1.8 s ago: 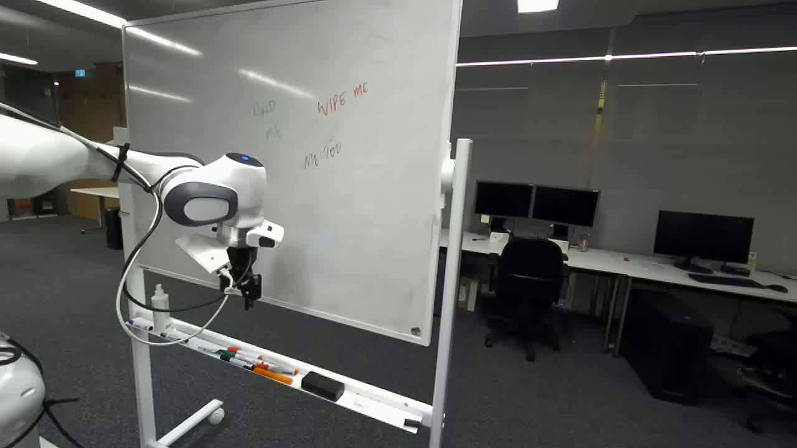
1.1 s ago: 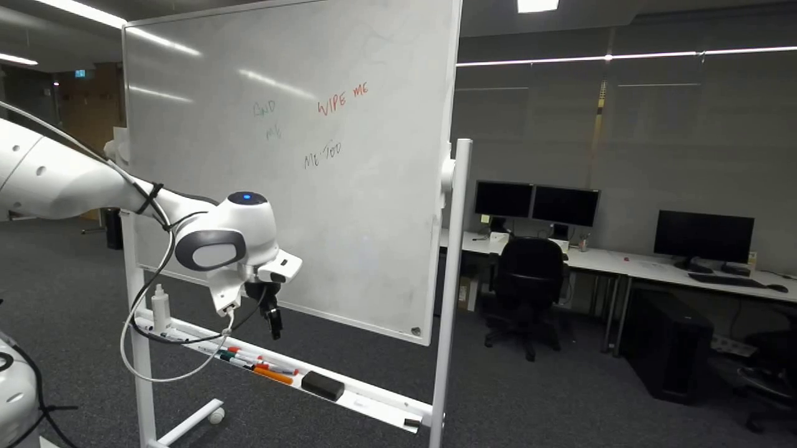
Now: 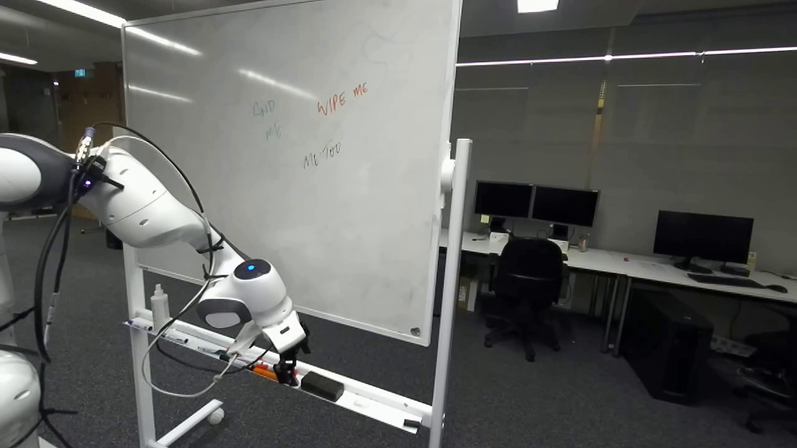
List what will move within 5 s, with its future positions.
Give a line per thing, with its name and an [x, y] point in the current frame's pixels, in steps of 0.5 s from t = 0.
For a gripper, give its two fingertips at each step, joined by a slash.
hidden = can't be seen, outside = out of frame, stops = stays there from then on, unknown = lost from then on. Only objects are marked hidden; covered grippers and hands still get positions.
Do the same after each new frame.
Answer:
black whiteboard eraser: [323, 386] [323, 386] [323, 386] [323, 386] [323, 386] [323, 386] [323, 386] [323, 387] [323, 387] [321, 380] [318, 361]
gripper: [295, 382]/[306, 353] [300, 377]/[313, 348] [304, 383]/[317, 355] [306, 389]/[320, 363] [309, 392]/[322, 366] [306, 391]/[319, 366] [309, 392]/[321, 366] [312, 395]/[321, 377] [312, 395]/[320, 379] [312, 394]/[318, 378] [310, 365]/[314, 349]

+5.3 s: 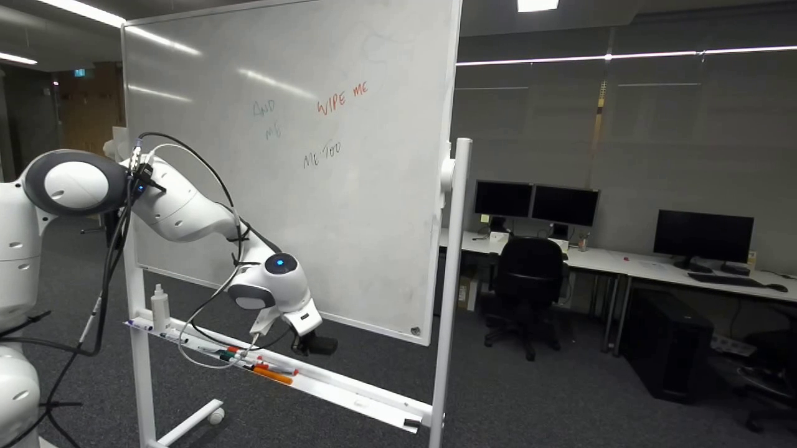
black whiteboard eraser: [315, 345] [316, 358] [318, 374] [318, 384] stops
gripper: [306, 354]/[311, 337] [304, 367]/[311, 351] [309, 382]/[316, 366] [307, 393]/[313, 377] [306, 398]/[312, 382] [305, 398]/[312, 382] [303, 396]/[311, 380] [302, 395]/[315, 371] stops

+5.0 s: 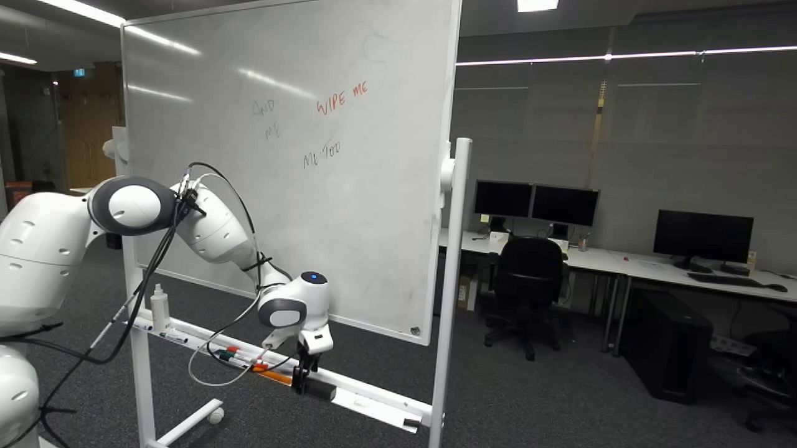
black whiteboard eraser: [315, 388] [315, 388] [315, 388] [315, 388] [315, 388] [314, 388] [305, 385] [286, 383] [266, 360] [230, 314] [186, 262]
gripper: [300, 392]/[313, 371] [298, 390]/[311, 369] [299, 391]/[311, 371] [302, 396]/[314, 376] [305, 398]/[315, 381] [308, 395]/[315, 382] [304, 390]/[310, 378] [284, 391]/[288, 379] [270, 372]/[267, 358] [224, 319]/[215, 305] [185, 258]/[170, 246]

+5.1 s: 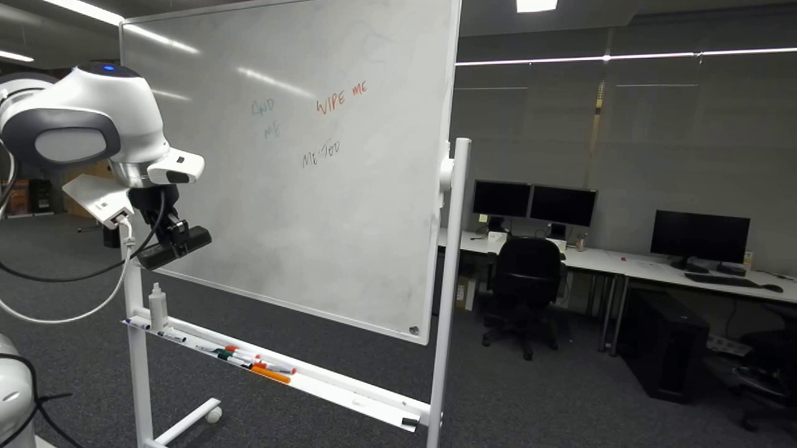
black whiteboard eraser: [174, 248] [174, 248] [174, 248] [174, 248] [174, 248] [174, 248] [174, 248] [181, 237] [200, 204] [229, 156] [243, 134]
gripper: [184, 256]/[169, 245] [184, 257]/[169, 246] [184, 257]/[169, 246] [184, 257]/[169, 246] [184, 257]/[169, 246] [184, 257]/[169, 246] [184, 257]/[169, 246] [186, 256]/[171, 244] [209, 215]/[190, 208] [242, 162]/[222, 159] [256, 137]/[236, 135]

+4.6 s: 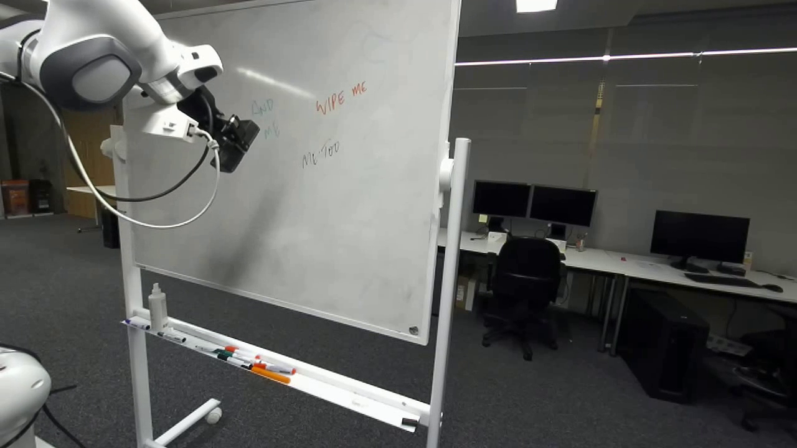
black whiteboard eraser: [235, 146] [245, 132] [250, 133] [290, 127] [310, 108] [306, 92] [301, 91] [301, 92] [301, 92] [301, 92] [307, 97]
gripper: [248, 150]/[229, 147] [256, 137]/[236, 135] [260, 138]/[241, 136] [311, 135]/[290, 136] [324, 112]/[303, 115] [321, 90]/[301, 94] [313, 95]/[294, 99] stops

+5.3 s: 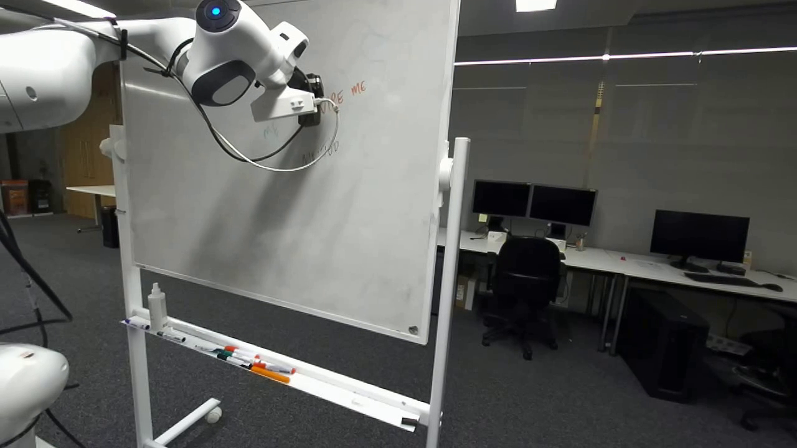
black whiteboard eraser: [310, 100] [315, 100] [319, 100] [325, 100] [347, 90] [370, 79] [363, 78] [339, 80] [308, 100] [288, 120] [273, 133]
gripper: [321, 103]/[302, 106] [324, 108]/[305, 112] [326, 106]/[308, 112] [337, 101]/[319, 107] [366, 90]/[348, 96] [384, 83]/[365, 88] [380, 80]/[362, 86] [351, 80]/[333, 87] [313, 104]/[295, 109] [299, 123]/[281, 127] [274, 138]/[257, 146]

